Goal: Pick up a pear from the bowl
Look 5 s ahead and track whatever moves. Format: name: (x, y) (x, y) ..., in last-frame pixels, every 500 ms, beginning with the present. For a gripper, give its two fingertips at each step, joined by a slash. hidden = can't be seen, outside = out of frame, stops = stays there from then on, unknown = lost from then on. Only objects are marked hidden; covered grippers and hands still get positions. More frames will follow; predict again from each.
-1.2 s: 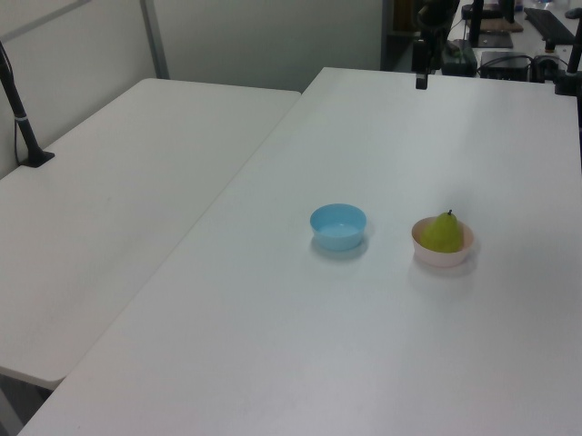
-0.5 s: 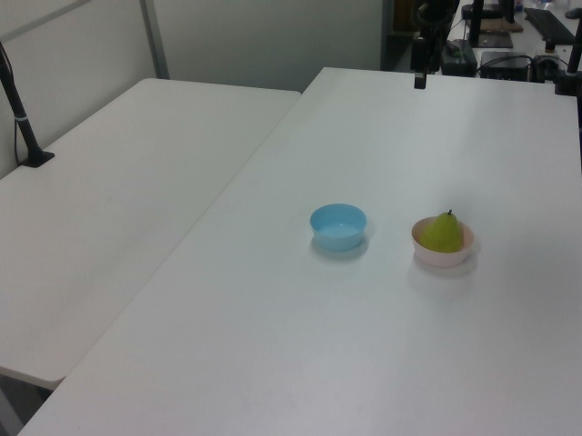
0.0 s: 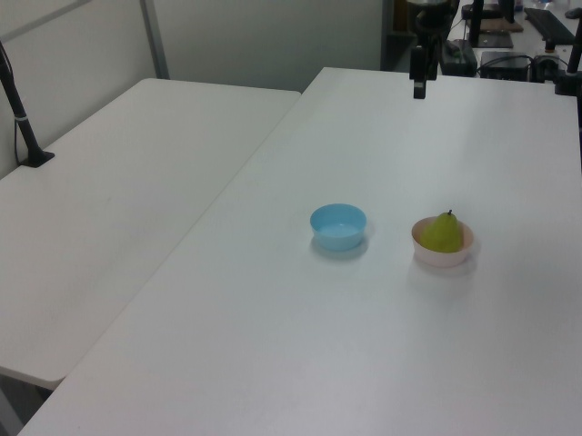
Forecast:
green pear: (442, 234) (442, 234) (442, 234) (442, 235) (442, 235) (440, 225) (429, 173) (418, 153) (412, 164) (408, 177) (408, 177)
black robot gripper: (419, 97)/(421, 80) (434, 156)/(434, 134) (449, 212)/(447, 187) (449, 241)/(447, 214) (447, 250)/(445, 225) (444, 238)/(442, 218) (431, 184)/(431, 167) (418, 163)/(419, 147) (410, 170)/(412, 152) (404, 173)/(408, 153) (416, 101)/(418, 84)

